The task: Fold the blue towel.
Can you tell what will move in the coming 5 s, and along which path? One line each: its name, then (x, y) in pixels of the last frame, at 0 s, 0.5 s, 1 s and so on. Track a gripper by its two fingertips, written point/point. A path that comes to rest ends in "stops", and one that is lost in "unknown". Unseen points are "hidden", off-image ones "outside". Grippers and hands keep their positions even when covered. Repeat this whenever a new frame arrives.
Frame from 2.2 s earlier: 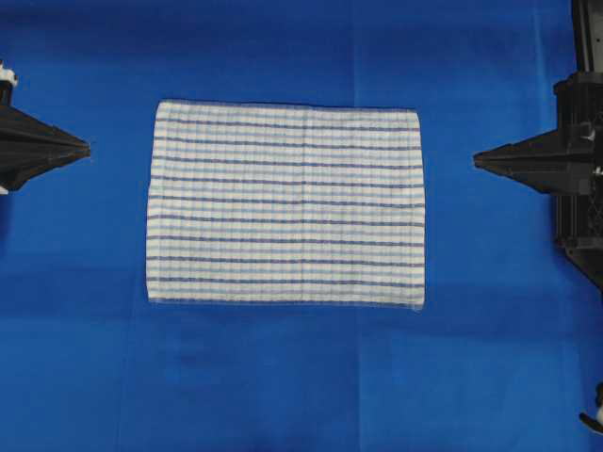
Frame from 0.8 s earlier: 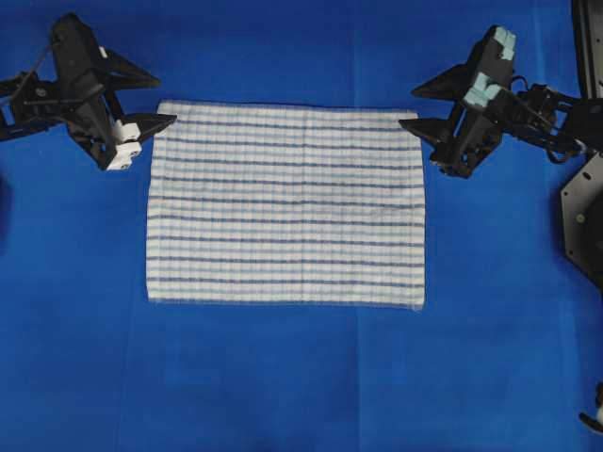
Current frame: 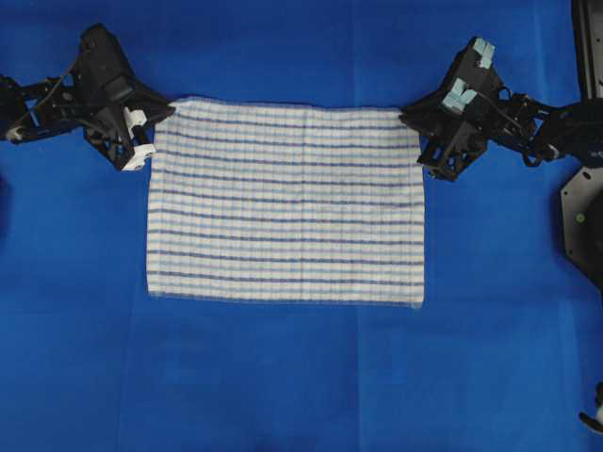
blue and white striped towel: (285, 202) (286, 203) (286, 203) (286, 226) (285, 248) stops
robot's left gripper: (169, 108)/(172, 113) (171, 112)/(173, 117) (173, 118)/(176, 124) (171, 170)/(172, 176) (155, 237)/(154, 244) (154, 249)/(153, 256) (154, 232)/(148, 275) (163, 195)/(160, 248) (169, 177)/(173, 223) (170, 202)/(171, 206) (170, 203)/(170, 207)
robot's right gripper: (406, 121)/(411, 113) (406, 114)/(409, 110) (407, 113)/(409, 109) (412, 159)/(414, 155) (419, 227)/(420, 222) (421, 241)/(422, 236) (419, 263)/(424, 218) (415, 249)/(425, 200) (406, 226)/(424, 182) (408, 208)/(409, 206) (410, 211)/(411, 209)

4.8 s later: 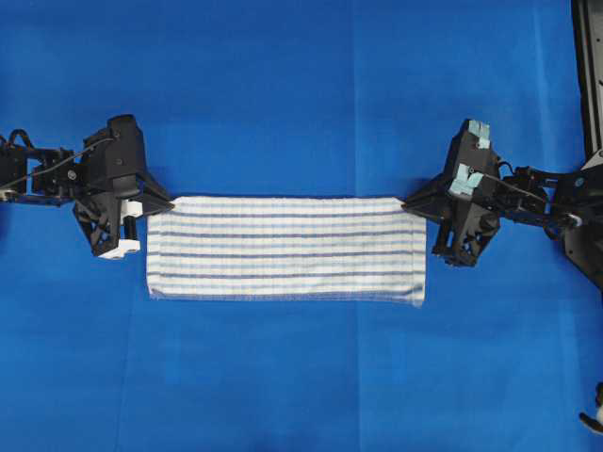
blue and white striped towel: (285, 249) (291, 245) (300, 226) (309, 189) (333, 154) (361, 148) (360, 158) (344, 166) (327, 175) (317, 178) (308, 180)
robot's left gripper: (170, 203)/(170, 207) (168, 209)/(168, 214) (179, 226)/(179, 231) (249, 255)/(249, 261) (323, 273)/(323, 278) (374, 281)/(374, 287) (393, 284)/(393, 290) (353, 280)/(353, 286) (321, 287)/(321, 293) (312, 273)/(310, 334) (253, 203)/(253, 262)
robot's right gripper: (409, 209)/(409, 207) (419, 213)/(420, 211) (403, 188)/(404, 186) (369, 109)/(370, 107) (361, 46)/(362, 44) (367, 14)/(368, 11) (364, 16)/(366, 13) (326, 22)/(327, 20) (297, 36)/(299, 34) (284, 54)/(308, 6) (302, 53)/(327, 3)

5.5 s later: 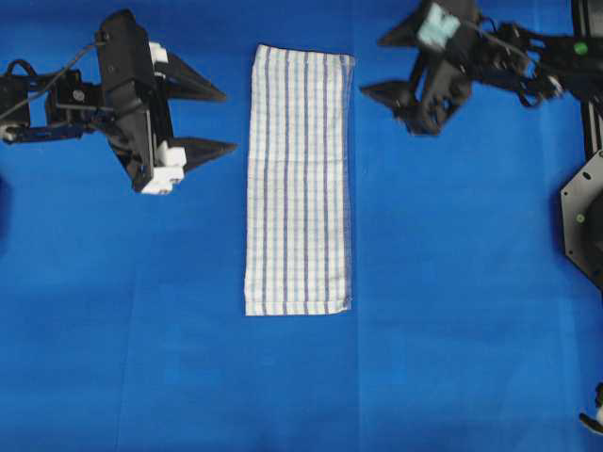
blue and white striped towel: (299, 183) (299, 183) (299, 183) (299, 183) (299, 183) (299, 183) (299, 183) (299, 182) (298, 193) (298, 217) (297, 238)
robot's left gripper: (224, 97)/(235, 153) (219, 90)/(231, 144) (235, 51)/(255, 99) (240, 30)/(264, 71) (251, 39)/(267, 65) (264, 58)/(267, 63) (264, 59)/(267, 64) (266, 52)/(269, 57) (259, 68)/(261, 74) (258, 164)/(259, 170) (251, 254)/(251, 260)
robot's right gripper: (358, 90)/(384, 43) (366, 126)/(388, 76) (346, 84)/(374, 42) (333, 74)/(363, 39) (337, 74)/(361, 49) (340, 73)/(345, 68) (338, 71)/(342, 66) (340, 65)/(344, 60) (349, 81)/(353, 76) (351, 157)/(354, 151) (349, 239)/(351, 232)

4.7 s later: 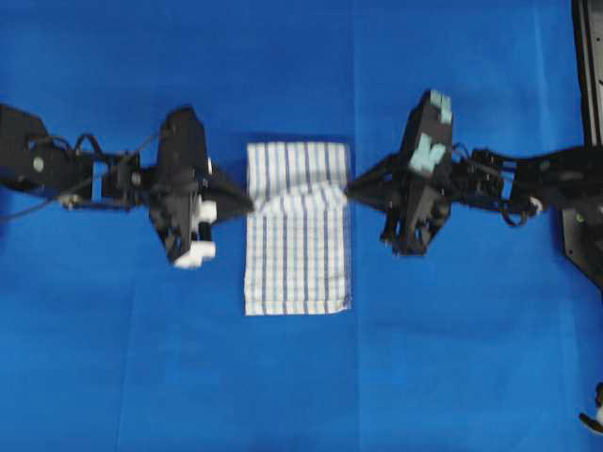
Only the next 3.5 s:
blue and white striped towel: (298, 229) (297, 245) stops
robot's left gripper: (254, 203)/(254, 209) (252, 268)/(252, 275) (252, 277)/(252, 283) (250, 248)/(246, 306) (229, 234)/(219, 297) (157, 204)/(141, 271) (96, 174)/(83, 240) (77, 169)/(66, 232)
robot's right gripper: (349, 196)/(351, 189) (346, 253)/(348, 246) (343, 267)/(345, 260) (338, 294)/(350, 241) (366, 270)/(368, 209) (451, 252)/(443, 184) (479, 239)/(474, 177) (482, 232)/(480, 173)

